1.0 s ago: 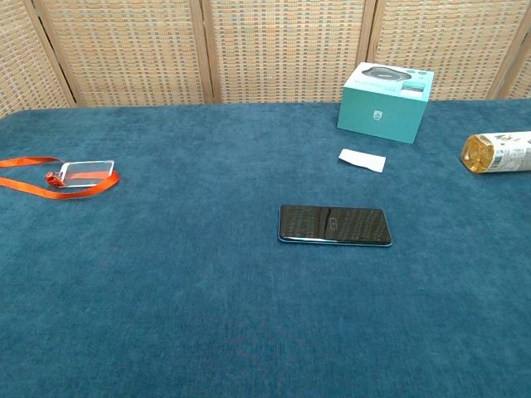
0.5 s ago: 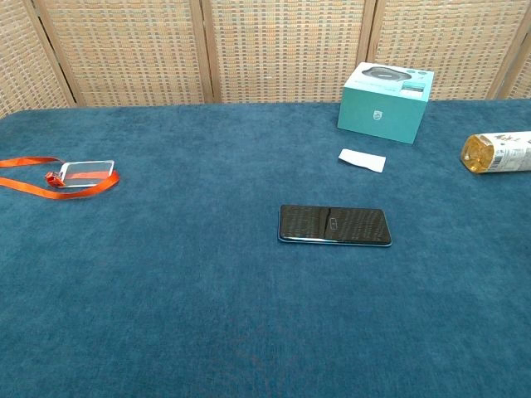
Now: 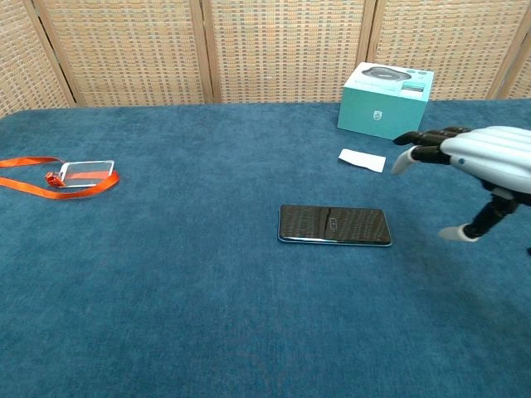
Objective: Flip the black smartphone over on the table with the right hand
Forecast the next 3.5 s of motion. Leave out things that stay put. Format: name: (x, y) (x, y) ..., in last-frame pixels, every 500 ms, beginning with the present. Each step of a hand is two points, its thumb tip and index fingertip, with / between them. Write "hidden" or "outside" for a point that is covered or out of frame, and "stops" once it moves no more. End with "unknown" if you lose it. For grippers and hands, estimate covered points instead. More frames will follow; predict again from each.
black smartphone with teal back: (334, 226) (334, 226) (334, 226) (334, 226) (334, 224) (334, 199) (332, 189) (329, 190)
right robot hand: (442, 234)/(395, 172) (367, 239)/(328, 192) (355, 247)/(319, 206) (349, 250)/(313, 207) (347, 248)/(313, 207) (345, 194)/(327, 187) (343, 164)/(328, 162) (343, 157)/(331, 153)

